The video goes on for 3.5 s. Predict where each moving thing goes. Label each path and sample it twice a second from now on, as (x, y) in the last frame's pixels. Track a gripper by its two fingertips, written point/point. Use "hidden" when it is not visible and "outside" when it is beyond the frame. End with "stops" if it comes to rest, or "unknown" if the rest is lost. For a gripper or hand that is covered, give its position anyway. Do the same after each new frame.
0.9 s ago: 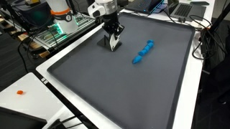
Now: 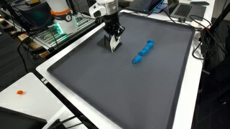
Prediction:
gripper: (116, 40)/(117, 40) (116, 40)/(117, 41) (116, 40)/(116, 41) (116, 41)/(117, 41) (112, 40)/(119, 42) (108, 35)/(122, 37) (109, 25)/(126, 24) (119, 15)/(138, 10)

